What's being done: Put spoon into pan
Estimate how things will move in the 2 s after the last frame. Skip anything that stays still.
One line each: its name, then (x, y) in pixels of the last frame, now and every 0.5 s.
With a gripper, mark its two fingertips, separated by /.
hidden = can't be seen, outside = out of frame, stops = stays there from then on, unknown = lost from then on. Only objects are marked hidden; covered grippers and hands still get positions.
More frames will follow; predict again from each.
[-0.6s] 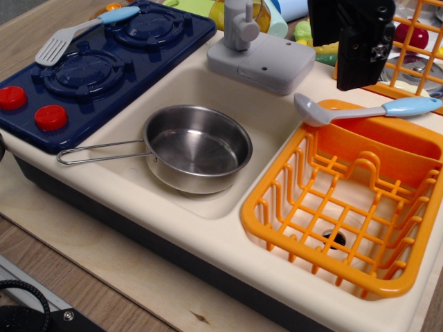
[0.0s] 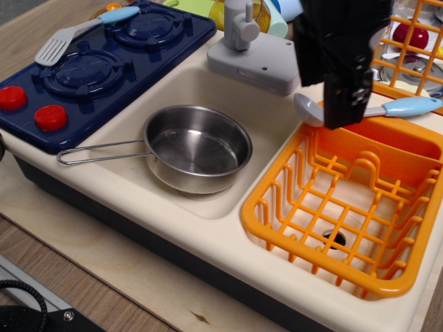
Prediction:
gray spoon with light blue handle: (368, 109) (369, 111) (374, 120) (356, 114) (268, 135)
black robot gripper: (342, 126)/(316, 84) (321, 131)/(301, 98) (315, 132)/(309, 121) (288, 115)/(283, 102) (222, 110)/(211, 84)

